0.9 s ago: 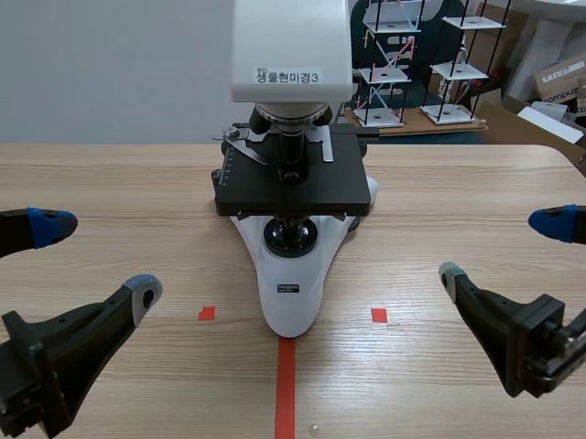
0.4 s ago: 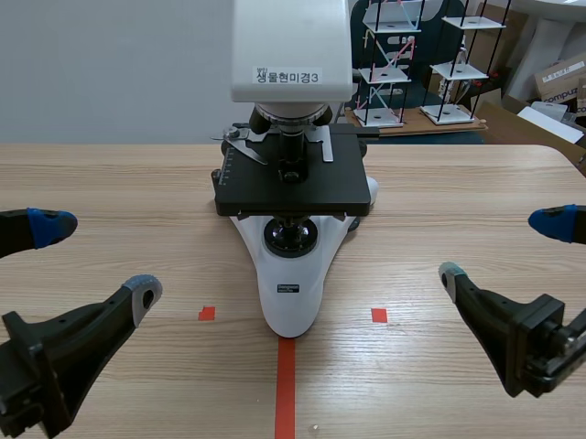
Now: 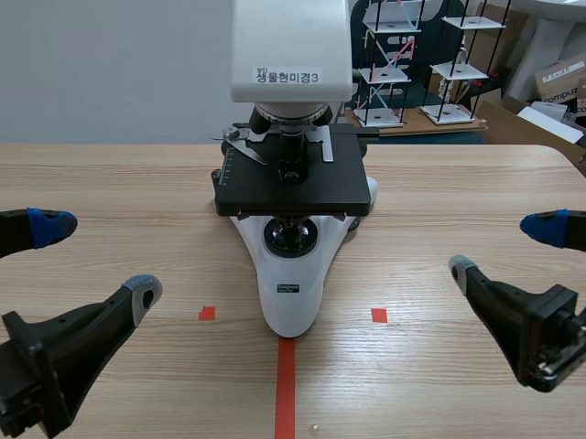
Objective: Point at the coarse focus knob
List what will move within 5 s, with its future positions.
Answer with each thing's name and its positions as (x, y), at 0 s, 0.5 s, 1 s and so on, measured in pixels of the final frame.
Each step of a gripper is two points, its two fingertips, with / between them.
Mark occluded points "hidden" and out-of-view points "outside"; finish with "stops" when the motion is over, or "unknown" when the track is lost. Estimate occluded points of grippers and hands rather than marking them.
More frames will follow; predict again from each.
robot's right gripper: (473, 264)/(538, 227) (529, 156)/(530, 156) (543, 19)/(543, 19) (461, 3)/(462, 3) (398, 49)/(399, 49) (388, 59)/(388, 58) stops

